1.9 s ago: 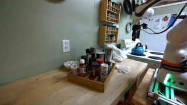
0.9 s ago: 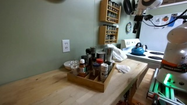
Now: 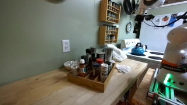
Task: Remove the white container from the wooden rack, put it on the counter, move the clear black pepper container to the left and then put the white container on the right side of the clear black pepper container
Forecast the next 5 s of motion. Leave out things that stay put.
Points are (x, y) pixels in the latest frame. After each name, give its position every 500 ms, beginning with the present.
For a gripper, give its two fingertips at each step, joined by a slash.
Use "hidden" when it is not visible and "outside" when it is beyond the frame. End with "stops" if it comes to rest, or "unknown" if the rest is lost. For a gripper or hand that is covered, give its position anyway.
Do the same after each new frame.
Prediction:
gripper: (134, 33)/(135, 34) (118, 35)/(121, 36) (106, 41)/(110, 39) (105, 41)/(108, 39) (104, 42)/(106, 40) (105, 45)/(105, 45) (105, 46)/(105, 46) (103, 50)/(103, 51) (103, 54)/(104, 56) (106, 58)/(107, 61) (106, 62)/(107, 65)

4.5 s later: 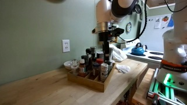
white patterned container: (104, 72) (104, 72) (104, 72) (104, 72) (104, 72) (104, 72) (103, 69) (109, 64) (121, 63) (128, 68) (124, 70)
gripper: (105, 58)/(107, 60) (106, 61)/(107, 64) (106, 63)/(107, 66) (104, 63)/(104, 67) (104, 65)/(104, 68) (104, 66)/(104, 69) (103, 63)/(103, 65) (109, 55)/(110, 56) (122, 56)/(123, 57) (129, 61)/(129, 63) (124, 61)/(122, 63)

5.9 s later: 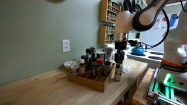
gripper: (120, 66)/(118, 68) (120, 65)/(117, 68) (118, 60)/(116, 64) (113, 57)/(112, 60) (112, 57)/(111, 60) (111, 56)/(110, 59) (109, 58)/(107, 61) (108, 62)/(107, 65) (107, 63)/(106, 65) (107, 64)/(106, 65) (104, 62)/(104, 64)

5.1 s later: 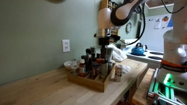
white patterned container: (118, 73) (118, 73) (118, 73) (118, 73) (118, 73) (118, 73) (118, 73) (118, 73) (118, 72) (117, 69) (115, 65)
clear pepper container with black lid: (105, 68) (104, 70) (104, 73) stops
gripper: (104, 62)/(104, 64) (104, 64)/(103, 66) (104, 67)/(104, 69) (106, 62)/(105, 65) (114, 61)/(114, 64) (122, 63)/(122, 68) (123, 63)/(122, 68) (122, 65)/(120, 69) (121, 66)/(119, 69) (120, 63)/(119, 66) (118, 57)/(117, 60)

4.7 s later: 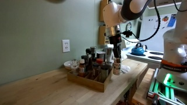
white patterned container: (117, 67) (114, 63) (112, 62) (111, 62) (110, 63) (108, 64) (108, 65) (108, 65) (108, 65) (107, 66) (107, 67)
gripper: (120, 59)/(119, 62) (116, 56)/(116, 59) (114, 55)/(113, 58) (112, 56)/(111, 59) (110, 55)/(109, 58) (109, 58)/(108, 60) (108, 58)/(107, 61) (108, 58)/(107, 61) (108, 58)/(107, 61) (108, 58)/(107, 61) (109, 60)/(107, 63)

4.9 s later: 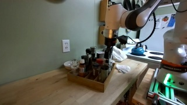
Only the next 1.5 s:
gripper: (109, 59)/(107, 62) (110, 59)/(107, 63) (107, 55)/(103, 59) (102, 52)/(100, 55)

